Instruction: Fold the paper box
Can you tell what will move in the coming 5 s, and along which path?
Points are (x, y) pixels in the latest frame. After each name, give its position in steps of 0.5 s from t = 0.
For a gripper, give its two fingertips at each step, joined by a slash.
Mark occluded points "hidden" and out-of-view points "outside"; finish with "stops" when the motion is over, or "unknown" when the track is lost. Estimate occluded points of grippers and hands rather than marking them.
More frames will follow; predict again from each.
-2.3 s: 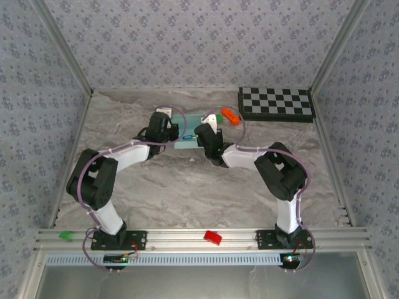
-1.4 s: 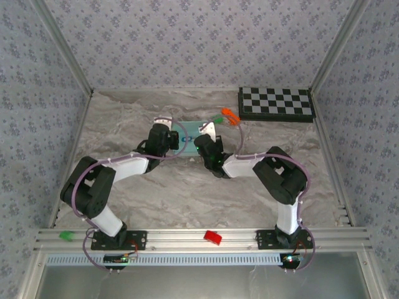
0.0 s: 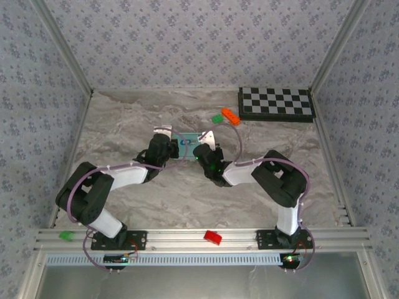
robot's left gripper: (172, 140)/(174, 140) (171, 144)/(177, 144) (165, 144)/(176, 145) (155, 149)/(171, 152) (134, 148)/(150, 147) (136, 136)/(153, 136) (154, 135)/(165, 142) (163, 133)/(173, 141) (167, 133)/(175, 138) (168, 135)/(174, 138) (169, 137)/(175, 139)
robot's right gripper: (207, 142)/(210, 141) (206, 141)/(211, 140) (206, 144)/(215, 142) (209, 150)/(222, 147) (220, 152)/(233, 150) (223, 147)/(235, 144) (214, 144)/(224, 138) (207, 137)/(217, 132) (206, 139)/(214, 135) (206, 141)/(212, 138) (205, 140)/(211, 138)

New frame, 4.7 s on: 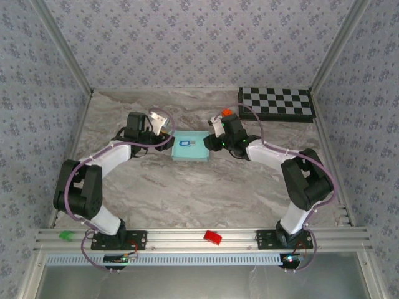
robot's left gripper: (168, 136)/(174, 139) (170, 137)/(175, 139) (172, 136)/(177, 138) (171, 140)/(175, 142) (172, 142)/(176, 143) (172, 142)/(175, 143) (171, 142)/(175, 143) (169, 146)/(173, 148) (169, 153)/(173, 154) (168, 154)/(173, 156) (165, 153)/(174, 157)
robot's right gripper: (206, 140)/(212, 138) (204, 139)/(210, 137) (204, 139)/(210, 137) (202, 140)/(208, 138) (202, 140)/(207, 138) (201, 139)/(206, 137) (199, 139)/(205, 137) (198, 145)/(203, 143) (198, 151)/(203, 149) (198, 153)/(204, 151) (198, 156)/(207, 153)

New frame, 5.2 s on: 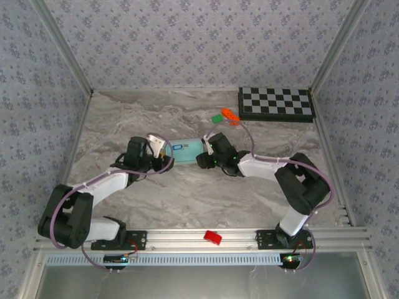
robot's left gripper: (164, 155)/(173, 159) (156, 157)/(167, 161) (131, 148)/(146, 147) (145, 124)/(157, 121) (160, 137)/(169, 134) (161, 150)/(170, 147) (162, 155)/(171, 152) (164, 156)/(171, 154) (167, 161)/(174, 158) (164, 159)/(177, 156) (161, 146)/(175, 146)
robot's right gripper: (200, 158)/(210, 154) (209, 162)/(219, 158) (222, 145)/(233, 144) (206, 119)/(216, 119) (198, 133)/(207, 133) (197, 140)/(207, 140) (197, 147)/(206, 147) (197, 149)/(203, 149) (196, 144)/(201, 143) (206, 133)/(214, 132) (215, 143)/(224, 143)

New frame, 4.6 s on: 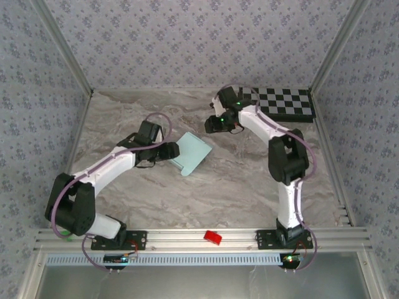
mint paper box: (189, 154) (189, 154) (189, 154) (193, 156) (197, 156) (196, 155) (195, 153) (196, 148) stops
robot's left gripper: (162, 155)/(176, 152) (163, 146)/(177, 146) (170, 147)/(182, 147) (177, 157)/(187, 156) (174, 154)/(184, 152) (179, 153)/(185, 151) (180, 151)/(187, 150) (183, 149)/(190, 146) (181, 153)/(188, 150) (176, 145)/(184, 142) (185, 137)/(192, 134)
robot's right gripper: (208, 130)/(217, 130) (216, 146)/(225, 146) (211, 155)/(219, 156) (206, 153)/(215, 156) (205, 154)/(213, 157) (203, 152)/(209, 155) (200, 153)/(206, 155) (198, 142)/(204, 143) (189, 140)/(196, 141) (193, 133)/(202, 133) (204, 140)/(213, 142)

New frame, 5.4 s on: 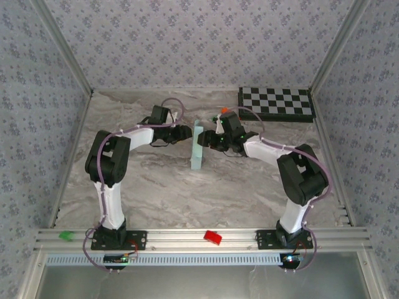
robot's left gripper: (185, 138)/(192, 135) (185, 138)/(192, 135) (180, 135)/(188, 132) (174, 127)/(185, 126) (183, 131)/(200, 135) (187, 135)/(200, 140) (190, 137)/(199, 142) (197, 140)/(201, 149) (198, 145)/(199, 154) (201, 141)/(201, 153) (201, 139)/(201, 152)
robot's right gripper: (199, 141)/(207, 143) (197, 141)/(204, 144) (197, 140)/(203, 143) (197, 137)/(205, 140) (227, 146)/(235, 149) (233, 147)/(242, 151) (235, 147)/(244, 151) (236, 149)/(244, 153) stops

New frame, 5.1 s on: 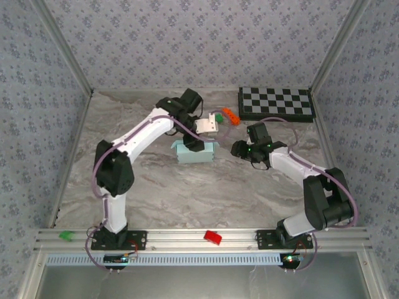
robot's left gripper: (199, 134)/(201, 147) (169, 116)/(181, 126) (156, 137)/(170, 138) (165, 142)/(175, 143) (169, 144)/(176, 144) (170, 145)/(176, 145) (171, 145)/(176, 145) (174, 147)/(177, 147) stops
robot's right gripper: (235, 151)/(244, 154) (231, 142)/(241, 144) (219, 137)/(228, 137) (214, 142)/(223, 142) (213, 141)/(220, 140) (213, 143)/(220, 143) (214, 144)/(218, 143) (214, 144)/(217, 144) (212, 144)/(217, 143) (215, 145)/(220, 145) (216, 145)/(219, 145)

